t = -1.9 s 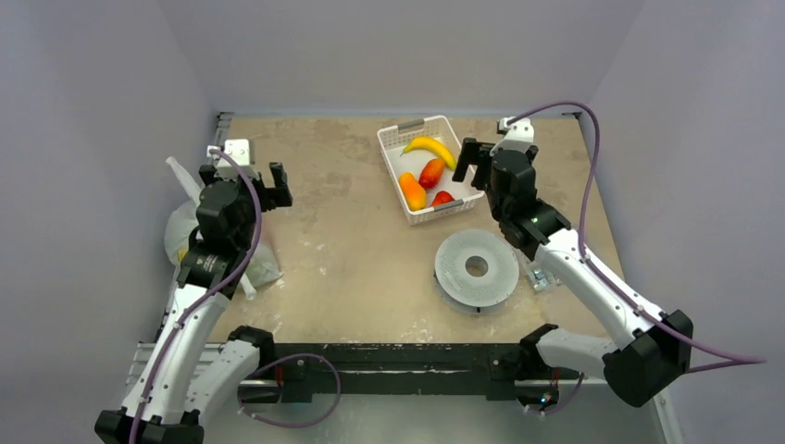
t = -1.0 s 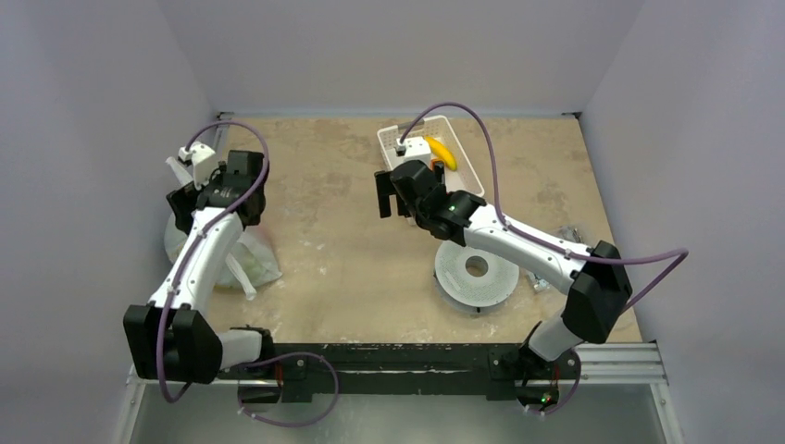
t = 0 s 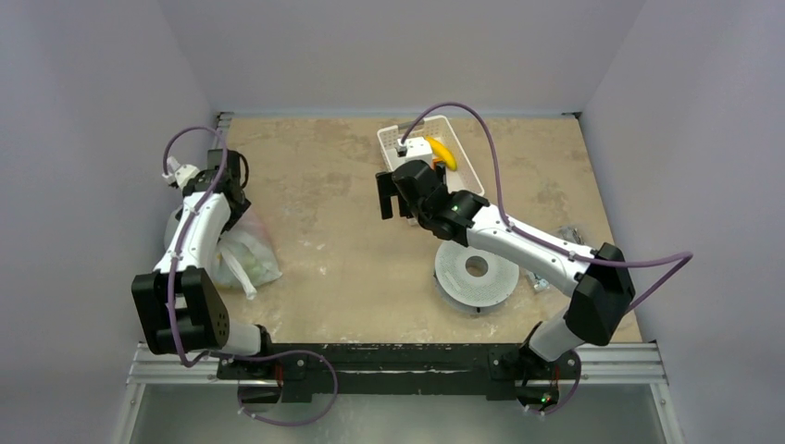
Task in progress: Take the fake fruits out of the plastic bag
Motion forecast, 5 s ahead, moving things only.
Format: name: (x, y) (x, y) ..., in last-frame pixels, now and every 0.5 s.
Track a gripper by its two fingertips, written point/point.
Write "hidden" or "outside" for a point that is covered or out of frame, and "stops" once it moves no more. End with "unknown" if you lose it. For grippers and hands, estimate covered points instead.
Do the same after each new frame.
white plastic bag of fake fruit: (224, 247) (251, 239) (281, 236) (292, 238) (292, 242) (292, 242) (292, 242) (291, 243) (291, 248) (294, 249) (298, 249)
robot's left gripper: (211, 239)/(231, 216) (247, 216)/(248, 214) (281, 211)/(282, 210) (293, 227)/(313, 228) (263, 217)/(299, 217) (275, 227)/(293, 226) (272, 223)/(299, 224) (266, 226)/(297, 225) (266, 225)/(302, 224) (274, 226)/(293, 225) (288, 231)/(292, 231)
robot's right gripper: (387, 200)/(425, 192) (384, 206)/(421, 196) (374, 209)/(411, 199) (346, 229)/(378, 214) (306, 247)/(330, 232) (294, 259)/(311, 246) (295, 247)/(310, 236) (299, 245)/(301, 244) (302, 250)/(303, 249) stops

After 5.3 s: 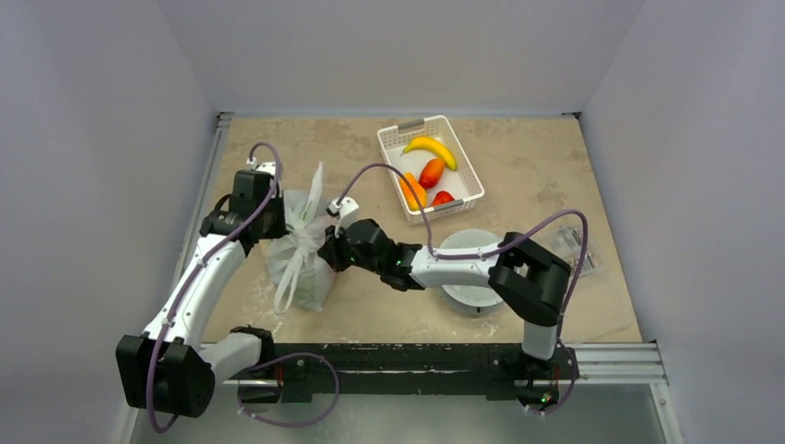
robot's left gripper: (280, 227)/(281, 227) (274, 226)/(275, 226) (273, 225)/(274, 225) (274, 225)/(275, 225) (275, 225)/(276, 225) (262, 227)/(263, 227) (257, 227)/(258, 227) (254, 225)/(255, 225) stops
robot's right gripper: (319, 252)/(320, 252) (343, 261)/(344, 260) (314, 244)/(323, 236) (302, 246)/(312, 236) (301, 243)/(305, 239) (317, 250)/(318, 249) (339, 261)/(341, 259) (309, 253)/(330, 228) (306, 252)/(313, 244) (330, 259)/(331, 258) (348, 263)/(351, 260)

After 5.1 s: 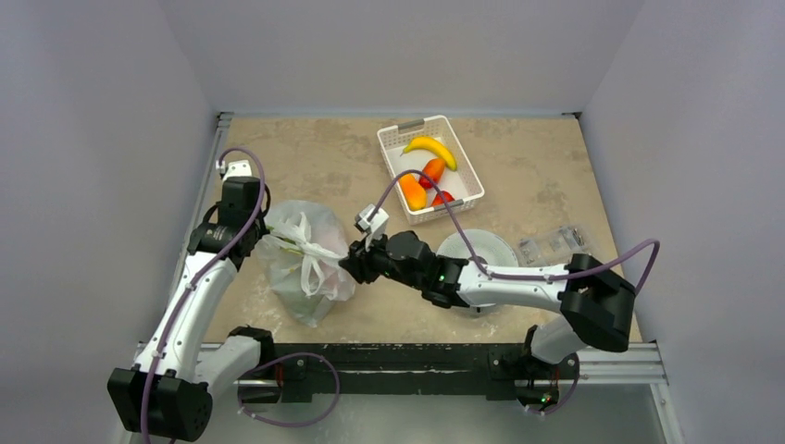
robot's left gripper: (248, 225)/(249, 225) (248, 223)/(249, 223) (247, 224)/(248, 224) (246, 225)/(247, 225) (246, 224)/(247, 223) (245, 224)/(246, 224) (243, 225)/(244, 225) (227, 223)/(268, 213) (264, 213)/(303, 216) (283, 222)/(287, 223) (228, 221)/(229, 220)
robot's right gripper: (340, 261)/(347, 254) (305, 254)/(323, 231) (309, 248)/(315, 241) (336, 262)/(337, 261) (305, 249)/(314, 237) (310, 244)/(311, 243) (344, 242)/(345, 241) (327, 245)/(327, 244) (326, 251)/(327, 250) (317, 267)/(318, 266) (334, 275)/(334, 274)

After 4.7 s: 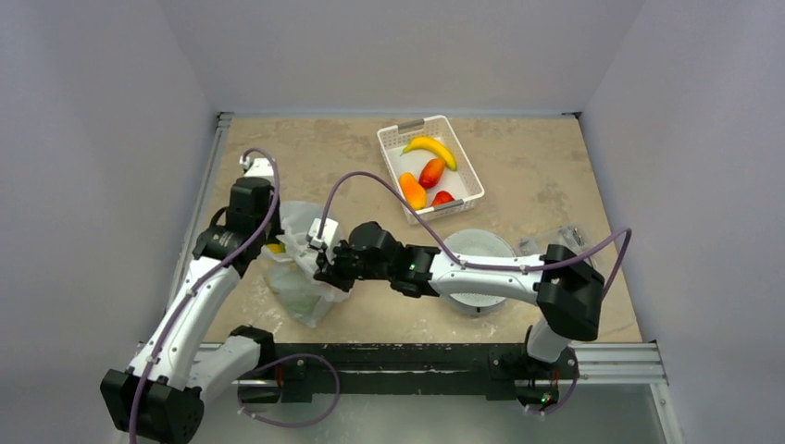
robot's left gripper: (269, 218)/(270, 218) (224, 222)/(225, 222) (230, 217)/(231, 217) (229, 219)/(230, 218) (219, 226)/(220, 226) (213, 237)/(246, 223) (259, 225)/(292, 227) (256, 216)/(288, 239) (264, 205)/(275, 211) (202, 225)/(203, 224) (204, 238)/(205, 238)
robot's right gripper: (315, 275)/(316, 273) (338, 274)/(339, 273) (313, 264)/(328, 244) (307, 260)/(318, 244) (346, 243)/(347, 242) (317, 253)/(318, 252) (320, 261)/(320, 260) (320, 262)/(321, 261) (320, 264)/(320, 262) (315, 228)/(316, 227) (310, 224)/(312, 220)

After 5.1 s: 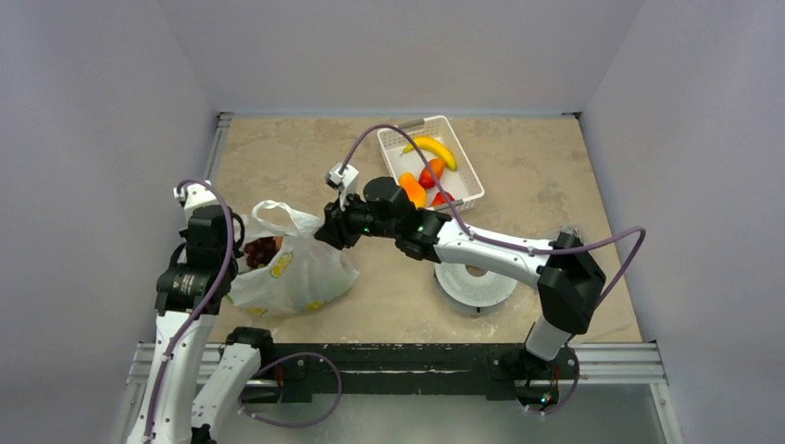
robot's left gripper: (216, 243)/(217, 243) (225, 242)/(226, 242) (224, 239)/(225, 239) (219, 239)/(220, 239) (216, 241)/(217, 241) (198, 215)/(199, 214) (215, 253)/(216, 252) stops
robot's right gripper: (315, 235)/(321, 228) (322, 231)/(354, 212) (279, 241)/(306, 205) (264, 238)/(283, 194) (269, 221)/(269, 219) (280, 170)/(280, 169) (331, 285)/(332, 282) (329, 277)/(348, 242) (275, 246)/(281, 240) (274, 262)/(276, 260) (281, 261)/(285, 258)

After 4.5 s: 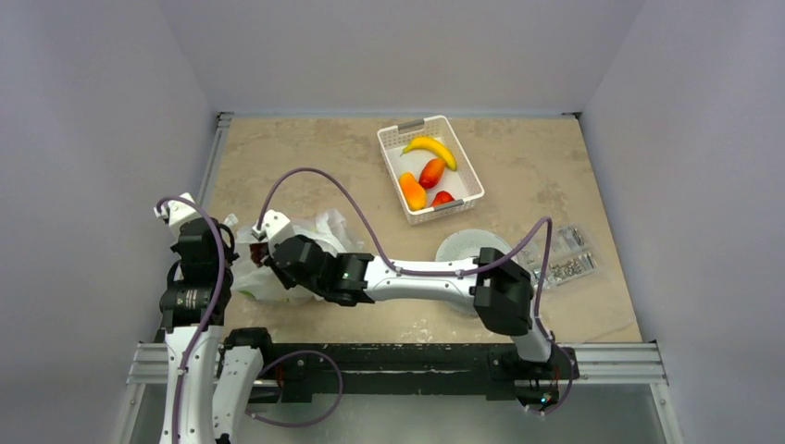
white plastic bag of fake fruit: (291, 260) (294, 261) (298, 264) (299, 266) (299, 267) (299, 267) (298, 267) (305, 266) (316, 263) (307, 256) (306, 257)
robot's left gripper: (212, 248)/(213, 247) (212, 248)/(213, 247) (212, 252)/(228, 244) (215, 290)/(247, 259) (222, 301)/(251, 268) (231, 298)/(260, 269) (230, 296)/(256, 269) (248, 272)/(249, 271) (267, 281)/(268, 281) (275, 283)/(276, 282) (265, 301)/(283, 281)
robot's right gripper: (273, 261)/(275, 260) (282, 261)/(285, 258) (315, 303)/(319, 299) (294, 298)/(304, 287) (272, 315)/(280, 302) (281, 317)/(288, 303) (290, 281)/(301, 269) (339, 267)/(345, 262) (365, 269)/(370, 265) (317, 250)/(325, 244) (302, 279)/(314, 265)

